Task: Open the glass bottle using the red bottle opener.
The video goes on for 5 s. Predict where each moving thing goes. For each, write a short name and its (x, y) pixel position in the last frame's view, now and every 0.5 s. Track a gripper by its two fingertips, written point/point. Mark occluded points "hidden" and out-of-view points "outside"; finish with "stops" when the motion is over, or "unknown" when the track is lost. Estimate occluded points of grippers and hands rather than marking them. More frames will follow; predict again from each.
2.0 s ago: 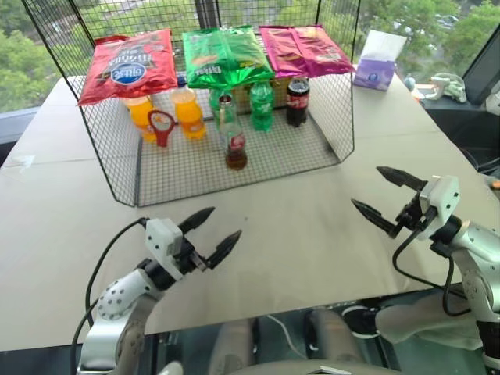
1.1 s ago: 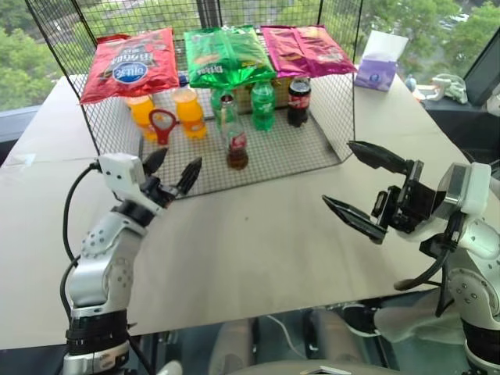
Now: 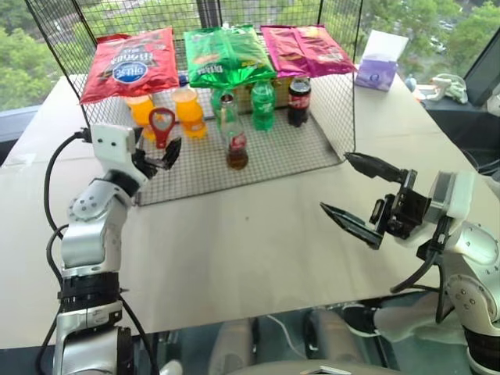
red bottle opener: (162, 126) (161, 126) (162, 126) (175, 141) (192, 160) (214, 180) (254, 171) (280, 158) (277, 156) (270, 155) (272, 155)
left gripper: (143, 127)/(180, 138) (148, 120)/(173, 127) (159, 121)/(164, 122) (172, 136)/(177, 138) (189, 155)/(193, 158) (210, 174)/(214, 177) (250, 166)/(254, 168) (277, 154)/(280, 156) (273, 152)/(277, 154) (267, 150)/(271, 153) (267, 148)/(271, 152)
right gripper: (344, 154)/(320, 203) (346, 154)/(321, 200) (345, 148)/(319, 195) (340, 156)/(315, 197) (336, 167)/(311, 202) (324, 182)/(305, 211) (291, 181)/(278, 195) (286, 172)/(260, 176) (281, 172)/(265, 176) (280, 171)/(266, 177) (276, 173)/(268, 176)

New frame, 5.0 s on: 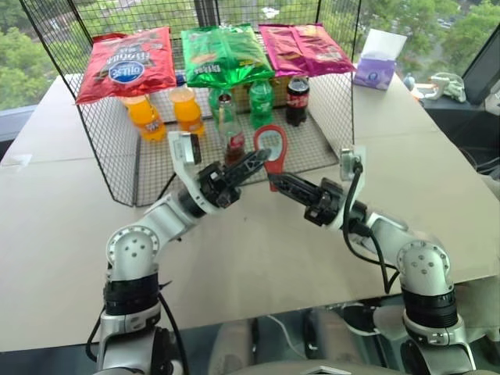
red bottle opener: (272, 155) (282, 153) (310, 150) (320, 150) (323, 151) (326, 150) (315, 149) (306, 153) (300, 153) stops
glass cola bottle: (232, 136) (232, 136) (232, 136) (232, 136) (232, 136) (251, 145) (272, 162) (282, 179) (284, 184) stops
metal bottle cap: (226, 98) (226, 98) (226, 98) (226, 98) (226, 98) (239, 104) (265, 123) (283, 143) (286, 152) stops
left gripper: (267, 148)/(271, 152) (252, 155)/(261, 161) (214, 133)/(245, 148) (215, 129)/(245, 143) (219, 122)/(248, 130) (240, 132)/(268, 143) (265, 148)/(289, 164) (278, 162)/(299, 183) (282, 162)/(302, 189) (282, 152)/(302, 180) (284, 155)/(299, 169)
right gripper: (276, 173)/(268, 176) (286, 171)/(280, 174) (313, 166)/(307, 170) (322, 166)/(316, 170) (324, 166)/(318, 170) (331, 162)/(325, 167) (326, 156)/(320, 162) (320, 154)/(315, 161) (313, 154)/(309, 161) stops

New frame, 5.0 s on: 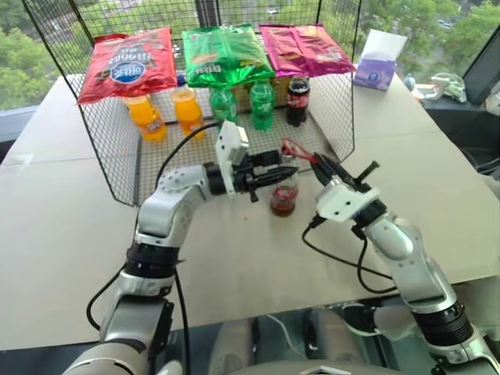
red bottle opener: (301, 152) (299, 152) (300, 155) (300, 157) (298, 159) (300, 157) (305, 153) (305, 144) (311, 141) (314, 154) (305, 142)
left gripper: (284, 155)/(299, 169) (283, 164)/(298, 186) (283, 165)/(298, 186) (283, 166)/(297, 186) (282, 166)/(296, 187) (284, 166)/(298, 187) (287, 166)/(302, 187) stops
right gripper: (315, 153)/(310, 160) (312, 154)/(308, 161) (313, 156)/(308, 163) (313, 159)/(309, 166) (311, 160)/(307, 167) (318, 154)/(314, 162) (323, 145)/(321, 154) (323, 135)/(322, 143) (329, 132)/(327, 141) (333, 145)/(331, 154) (323, 135)/(322, 144)

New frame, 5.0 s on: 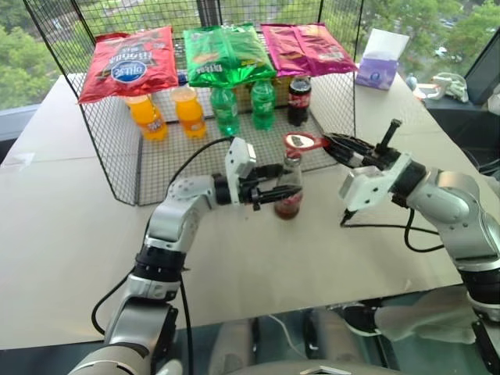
red bottle opener: (305, 142) (315, 148) (325, 159) (318, 159) (323, 156) (303, 144) (306, 154) (307, 157) (308, 156) (302, 150) (335, 129)
metal bottle cap: (293, 154) (292, 156) (293, 155) (295, 153) (295, 152) (294, 152) (293, 153) (293, 153) (294, 154) (293, 152) (267, 207)
right gripper: (323, 135)/(322, 144) (332, 147)/(329, 155) (342, 157)/(339, 165) (336, 155)/(333, 163) (340, 155)/(337, 163) (318, 146)/(314, 154) (321, 156)/(316, 164) (323, 156)/(319, 164) (326, 151)/(323, 160) (320, 142)/(318, 151) (349, 131)/(343, 139)

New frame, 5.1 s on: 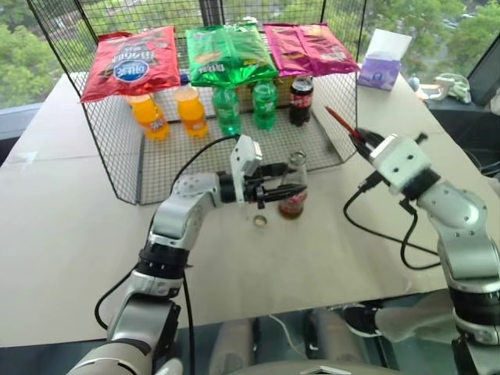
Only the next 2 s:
red bottle opener: (343, 124) (335, 169) (322, 193) stops
left gripper: (292, 166)/(307, 187) (288, 169)/(304, 190) (285, 170)/(301, 194) (278, 166)/(293, 196) (223, 183)/(242, 202)
right gripper: (356, 129)/(350, 136) (361, 168)/(344, 178) (362, 180)/(335, 197) (357, 174)/(331, 201) (382, 191)/(355, 216)

